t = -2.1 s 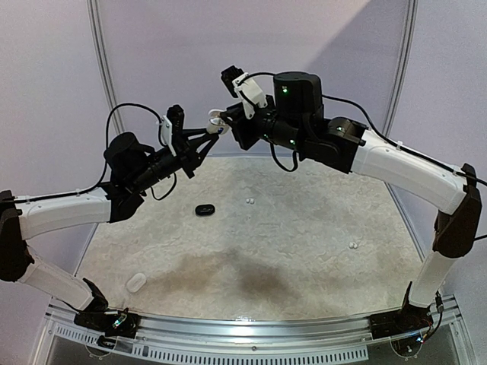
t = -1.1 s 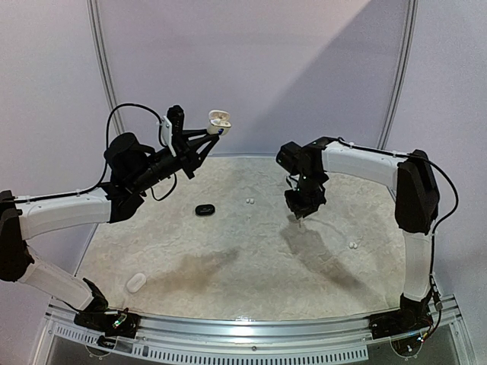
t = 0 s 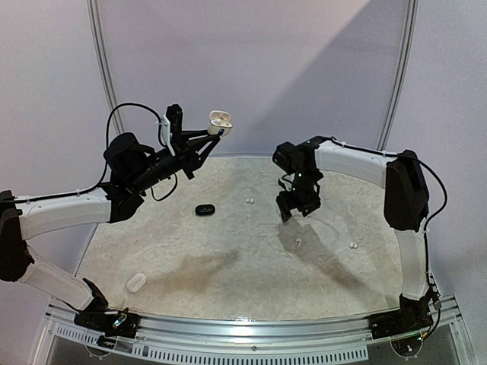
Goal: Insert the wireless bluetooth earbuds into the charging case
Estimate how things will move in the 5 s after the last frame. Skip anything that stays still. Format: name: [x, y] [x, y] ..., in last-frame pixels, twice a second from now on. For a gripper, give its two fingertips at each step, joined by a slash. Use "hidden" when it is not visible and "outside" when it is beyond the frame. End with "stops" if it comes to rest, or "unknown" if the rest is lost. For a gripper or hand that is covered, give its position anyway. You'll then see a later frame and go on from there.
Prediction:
cream charging case: [220, 124] [220, 109] [218, 103] [217, 101] [216, 100] [216, 100] [215, 107] [215, 116] [215, 120] [216, 124] [217, 126]
robot's left gripper: [214, 133]/[218, 137] [215, 119]/[217, 123] [214, 113]/[216, 118] [214, 112]/[215, 117] [213, 111]/[215, 116] [213, 111]/[215, 115] [214, 113]/[214, 114] [211, 113]/[216, 125] [211, 123]/[214, 135] [214, 132]/[216, 140] [214, 131]/[216, 138]
robot's right gripper: [285, 219]/[304, 214] [257, 136]/[270, 120] [234, 116]/[238, 102] [225, 114]/[226, 105] [221, 118]/[222, 109] [221, 113]/[221, 105] [220, 111]/[220, 106] [219, 121]/[220, 115] [222, 136]/[223, 130] stops

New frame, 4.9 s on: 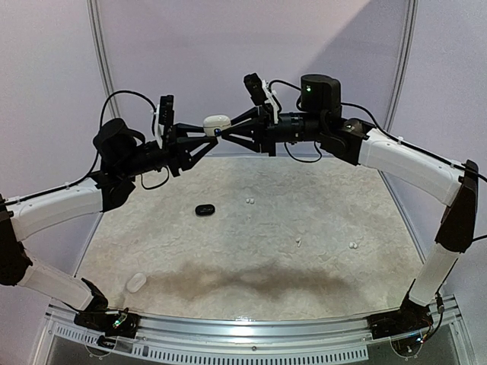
cream charging case: [217, 126] [217, 127] [218, 130] [220, 138] [222, 143] [221, 143] [218, 145] [218, 146] [218, 146] [217, 144] [216, 142]
robot's left gripper: [214, 132]/[216, 140] [214, 131]/[215, 136] [215, 133]/[216, 139] [218, 142]/[219, 149] [219, 147]/[220, 155] [218, 147]/[219, 152] [215, 151]/[217, 155] stops
robot's right gripper: [222, 136]/[223, 130] [222, 137]/[223, 131] [221, 143]/[225, 127] [220, 134]/[225, 119] [219, 130]/[226, 117] [216, 129]/[225, 118] [248, 98]/[262, 100] [287, 213]/[306, 211] [292, 237]/[305, 235] [293, 241]/[302, 239] [296, 238]/[301, 237]

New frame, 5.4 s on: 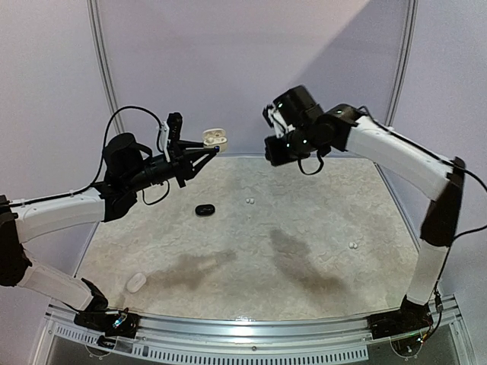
cream charging case: [215, 141] [215, 139] [215, 137] [215, 136] [215, 136] [215, 138] [215, 140] [215, 141] [216, 141] [219, 171] [212, 170]
robot's left gripper: [211, 147]/[214, 151] [211, 143]/[215, 148] [211, 143]/[215, 148] [211, 142]/[215, 147] [211, 143]/[215, 148] [212, 143]/[215, 148] [212, 147]/[216, 152] [212, 147]/[216, 152] [212, 147]/[216, 152] [215, 174]/[216, 182] [209, 171]/[210, 179]
robot's right gripper: [268, 158]/[272, 157] [222, 114]/[227, 111] [215, 125]/[220, 121] [218, 128]/[223, 123] [219, 130]/[223, 125] [218, 132]/[222, 127] [216, 137]/[221, 131] [216, 140]/[221, 132] [215, 140]/[224, 127] [231, 112]/[244, 99] [240, 115]/[255, 103]

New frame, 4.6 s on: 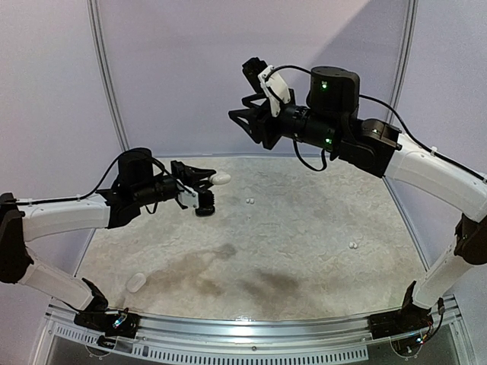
cream charging case: [219, 179] [210, 168] [179, 188] [172, 200] [165, 212] hidden hidden [164, 214] stops
white oblong charging case: [136, 282] [136, 282] [136, 282] [136, 282] [136, 282] [136, 282] [136, 279] hidden hidden [219, 150] [240, 150]
robot's left gripper: [214, 173]/[215, 181] [203, 168]/[205, 175] [167, 207]/[170, 205] [155, 219]/[172, 207] [160, 224]/[170, 243] [137, 266]/[137, 288] [134, 271]/[136, 286] [145, 259]/[147, 269] [184, 153]/[188, 169] [226, 141]/[230, 157] [237, 142]/[240, 157]
robot's right gripper: [231, 114]/[243, 102] [244, 118]/[260, 108] [249, 133]/[266, 123] [249, 134]/[267, 123] [244, 137]/[264, 122] [238, 152]/[266, 131] [239, 162]/[267, 140] [245, 157]/[275, 139] [245, 126]/[269, 122] [226, 143]/[246, 140] [234, 150]/[247, 146]

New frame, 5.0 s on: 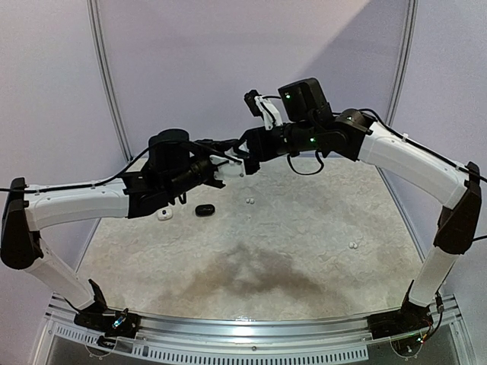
white oblong charging case: [240, 150] [243, 152] [241, 155] [240, 157] [239, 160] [238, 161] [236, 162] [251, 158] [257, 111] [235, 104] [220, 112]
robot's left gripper: [237, 142]/[240, 157] [238, 144]/[240, 160] [241, 152]/[244, 168] [240, 157]/[244, 173] [238, 154]/[243, 169] [237, 152]/[243, 167] [235, 156]/[241, 171] [225, 139]/[240, 177] [199, 140]/[206, 159] [225, 125]/[224, 136] [215, 126]/[215, 134]
robot's right gripper: [234, 150]/[247, 146] [236, 153]/[247, 149] [237, 149]/[247, 145] [239, 158]/[249, 155] [240, 159]/[251, 156] [233, 161]/[243, 159] [237, 162]/[244, 160] [254, 158]/[260, 158] [265, 115]/[265, 111] [240, 106]/[241, 102] [223, 124]/[224, 118]

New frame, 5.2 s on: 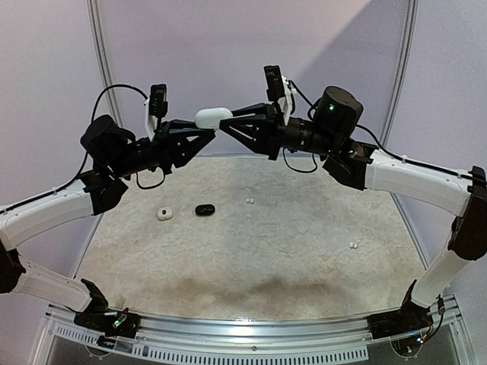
white oblong charging case: [214, 119] [214, 117] [215, 113] [214, 122] [213, 123] [213, 123] [213, 127] [214, 135] [218, 144] [220, 155] [220, 160]
robot's left gripper: [214, 128]/[213, 133] [214, 129]/[214, 130] [215, 126]/[214, 136] [210, 123]/[211, 130] [211, 126]/[211, 134] [211, 127]/[211, 133] [211, 131]/[211, 137] [210, 136]/[211, 145] [212, 143]/[214, 153] [215, 159]/[216, 170] [214, 169]/[216, 178]
robot's right gripper: [221, 125]/[223, 119] [221, 123]/[223, 117] [222, 122]/[223, 117] [221, 130]/[222, 124] [221, 129]/[222, 123] [222, 131]/[222, 125] [220, 144]/[224, 127] [216, 145]/[229, 118] [221, 147]/[236, 120] [217, 150]/[234, 128] [213, 158]/[230, 142]

